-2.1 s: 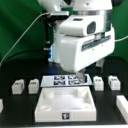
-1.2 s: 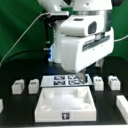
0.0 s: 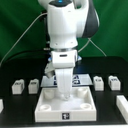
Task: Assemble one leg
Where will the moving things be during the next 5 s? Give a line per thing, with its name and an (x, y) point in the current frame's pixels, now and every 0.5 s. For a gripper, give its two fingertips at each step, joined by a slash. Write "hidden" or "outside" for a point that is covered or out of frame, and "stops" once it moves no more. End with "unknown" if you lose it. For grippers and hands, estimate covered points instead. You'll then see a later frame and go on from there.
white square tabletop: (66, 104) (65, 105) (64, 106) (70, 107) (89, 110) (95, 113) (97, 113) stops
gripper: (67, 98)/(67, 89) (67, 95)/(67, 92) (67, 94)/(67, 93) (71, 95)/(71, 94) (86, 99)/(86, 98) (91, 101)/(91, 100) (91, 102)/(90, 98) (92, 106)/(89, 95) (92, 106)/(89, 95) (98, 90)/(104, 82) (106, 82)/(122, 77)

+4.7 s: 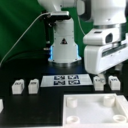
white table leg with tags: (114, 83) (114, 83) (114, 83) (114, 83) (114, 83) (115, 83) (116, 83) (117, 82) (117, 80) (116, 65) (116, 58)
gripper: (106, 83)/(118, 76) (108, 81)/(127, 76) (108, 80)/(127, 77) (112, 79)/outside (111, 80)/outside (110, 81)/(127, 81) (111, 82)/(125, 82) (114, 82)/(122, 82) (114, 82)/(121, 82) (111, 64)/(121, 63) (111, 55)/(121, 54)

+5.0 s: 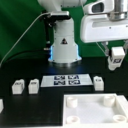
white table leg with tags: (116, 58) (114, 54) (118, 68) (122, 83) (122, 101) (121, 103) (120, 104) (121, 104) stops
gripper: (111, 55)/(121, 54) (107, 49)/(120, 47) (108, 52)/(120, 51) (114, 75)/(127, 73) (115, 95)/(127, 93) (111, 99)/(123, 97) (114, 100)/(126, 98) (112, 100)/(127, 98) (107, 103)/outside (107, 105)/outside (104, 92)/outside

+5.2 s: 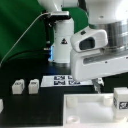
white table leg with tags: (122, 104) (122, 104) (121, 104) (121, 104) (120, 104) (122, 105) (123, 105) (123, 105) (120, 105) (119, 105) (120, 105)
gripper: (104, 92)/outside (107, 98)/outside (113, 100)/outside (114, 99)/(127, 99) (119, 98)/outside (122, 98)/(127, 103) (113, 94)/outside (106, 100)/outside (113, 99)/outside (116, 98)/(126, 101) (120, 98)/(125, 103)

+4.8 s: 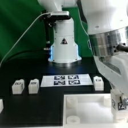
gripper: (119, 98)/(125, 103) (114, 97)/outside (108, 100)/outside (108, 101)/outside (116, 99)/outside (114, 98)/(122, 102) (114, 98)/(122, 103) (107, 99)/outside (106, 103)/outside (113, 101)/(127, 101) (113, 99)/(122, 103)

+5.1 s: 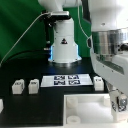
gripper: (114, 99)/(121, 103) (117, 98)/(120, 104) (115, 97)/outside (110, 100)/outside (113, 103)/outside (115, 101)/(127, 104) (118, 101)/(120, 107) (119, 99)/(123, 109) (117, 100)/outside (108, 103)/outside (110, 104)/outside

